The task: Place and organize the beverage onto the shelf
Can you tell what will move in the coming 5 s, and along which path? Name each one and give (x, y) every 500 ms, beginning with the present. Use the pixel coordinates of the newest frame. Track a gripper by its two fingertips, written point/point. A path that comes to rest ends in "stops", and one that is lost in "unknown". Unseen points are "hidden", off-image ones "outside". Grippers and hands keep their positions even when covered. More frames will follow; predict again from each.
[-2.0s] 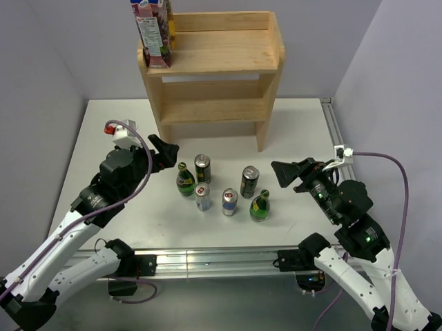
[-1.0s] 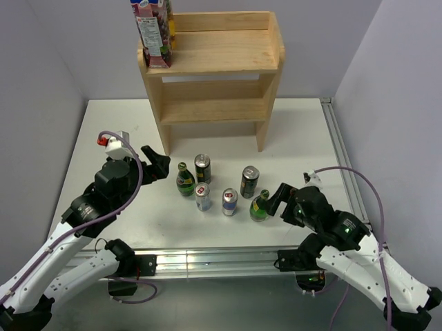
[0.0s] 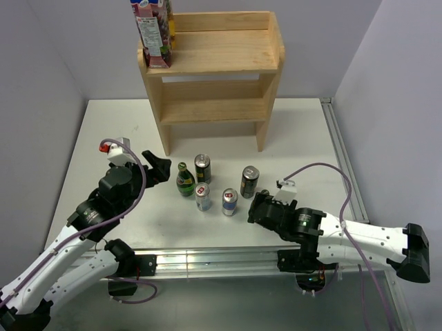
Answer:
green glass bottle: (260, 207) (259, 204) (258, 203) (257, 201) (257, 198) (256, 198) (245, 188) (235, 134) (251, 43) (243, 29) (257, 31)
robot's right gripper: (250, 211)/(274, 216) (246, 205)/(268, 211) (246, 207)/(270, 212) (248, 201)/(270, 206) (250, 198)/(268, 203) (248, 203)/(267, 207) (229, 197)/(251, 201) (222, 151)/(247, 148) (237, 53)/(267, 51) (232, 46)/(258, 43) (249, 46)/(274, 46)

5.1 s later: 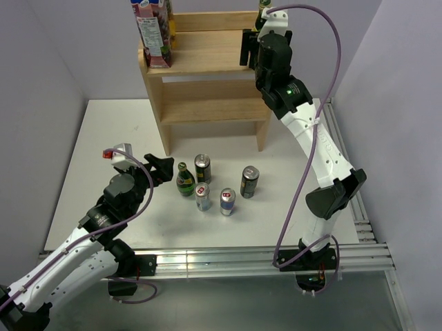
green glass bottle: (185, 181) (185, 181) (185, 181) (185, 181) (185, 181) (185, 180) (185, 174) (183, 167) (175, 152) (183, 142) (185, 142)
robot's left gripper: (151, 164)/(172, 158) (151, 164)/(172, 158) (150, 164)/(171, 158) (151, 169)/(172, 164) (157, 180)/(177, 175) (170, 187)/(190, 183) (175, 184)/(195, 181) (177, 180)/(192, 177) (169, 181)/(188, 176) (164, 180)/(186, 174) (169, 174)/(190, 169)
robot's right gripper: (249, 46)/(274, 47) (246, 45)/(274, 47) (244, 43)/(274, 47) (260, 46)/(291, 51) (270, 79)/(300, 83) (270, 109)/(297, 113) (271, 122)/(298, 126) (269, 130)/(295, 133) (267, 134)/(293, 136) (265, 139)/(291, 141) (266, 139)/(291, 141)

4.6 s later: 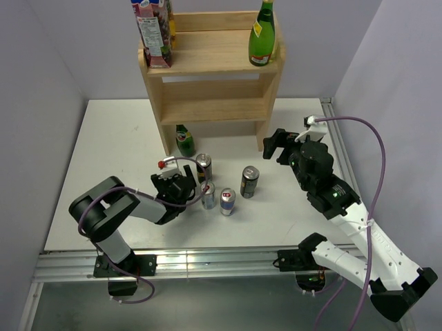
black and yellow can: (204, 168) (206, 167) (210, 166) (214, 164) (217, 163) stops
robot's left gripper: (165, 178)/(187, 172) (170, 173)/(191, 167) (176, 166)/(198, 165) (180, 156)/(202, 155) (179, 150)/(202, 149) (176, 150)/(197, 148) (180, 148)/(198, 146) (181, 148)/(198, 146) (183, 157)/(199, 154) (180, 179)/(198, 178) (173, 169)/(192, 168)
robot's right gripper: (265, 139)/(291, 141) (266, 139)/(291, 142) (265, 141)/(290, 144) (264, 144)/(289, 146) (266, 143)/(291, 145) (266, 143)/(291, 146) (263, 143)/(287, 145) (263, 144)/(287, 146) (263, 146)/(288, 148) stops

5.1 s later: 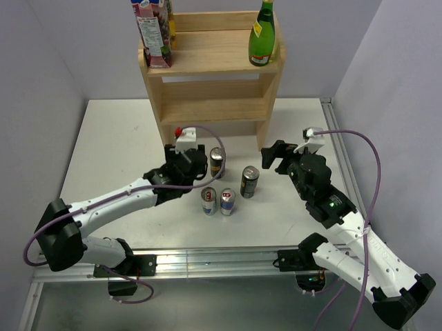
green glass bottle: hidden (196, 83) (213, 69) (230, 56) (226, 45) (219, 41) (218, 40) (218, 38) (218, 36) (224, 35) (230, 34)
robot's left gripper: (178, 157)/(198, 157) (196, 89)/(221, 91) (218, 76)/(242, 82) (224, 52)/(249, 59) (215, 43)/(238, 46) (212, 39)/(235, 41) (213, 38)/(235, 41) (211, 28)/(239, 31) (211, 24)/(239, 26) (215, 20)/(243, 22) (217, 19)/(244, 20)
robot's right gripper: (263, 148)/(287, 151) (264, 148)/(288, 151) (270, 152)/(293, 156) (271, 155)/(294, 158) (271, 158)/(294, 162) (269, 160)/(292, 163) (268, 161)/(291, 164) stops

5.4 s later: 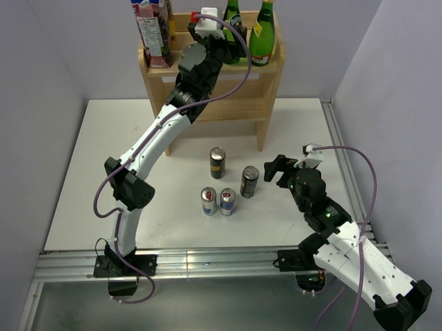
black and yellow can: (249, 182) (249, 182) (249, 182) (249, 182) (250, 181) (251, 176) (248, 140) (245, 110) (249, 103) (250, 99) (249, 94)
robot's left gripper: (219, 27)/(246, 29) (216, 40)/(246, 45) (190, 101)/(218, 106) (185, 161)/(208, 166) (185, 168)/(207, 173) (184, 172)/(206, 177) (184, 173)/(206, 177) (180, 173)/(202, 177) stops
robot's right gripper: (266, 163)/(289, 167) (265, 165)/(288, 168) (259, 167)/(281, 169) (242, 181)/(264, 180) (240, 185)/(262, 186) (242, 177)/(257, 179) (235, 137)/(252, 138) (238, 114)/(256, 115) (243, 105)/(260, 106) (245, 103)/(261, 105) (242, 96)/(258, 98)

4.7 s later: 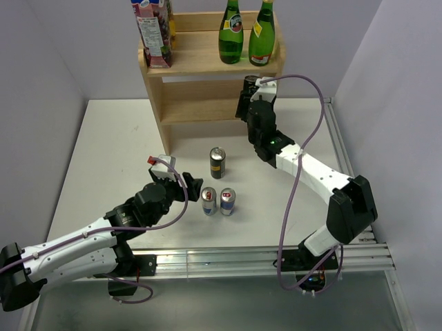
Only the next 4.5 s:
robot's left gripper: (180, 175)/(202, 179) (180, 176)/(202, 180) (179, 176)/(201, 179) (178, 176)/(200, 179) (177, 176)/(199, 179) (176, 177)/(198, 181) (176, 177)/(198, 181) (176, 178)/(197, 181) (178, 192)/(199, 196) (196, 200)/(215, 207)
robot's right gripper: (243, 100)/(260, 101) (241, 92)/(258, 93) (247, 94)/(263, 98) (247, 97)/(263, 101) (240, 95)/(256, 98) (237, 96)/(254, 99) (226, 109)/(249, 111) (230, 121)/(253, 124) (239, 140)/(263, 144) (252, 152)/(275, 157)

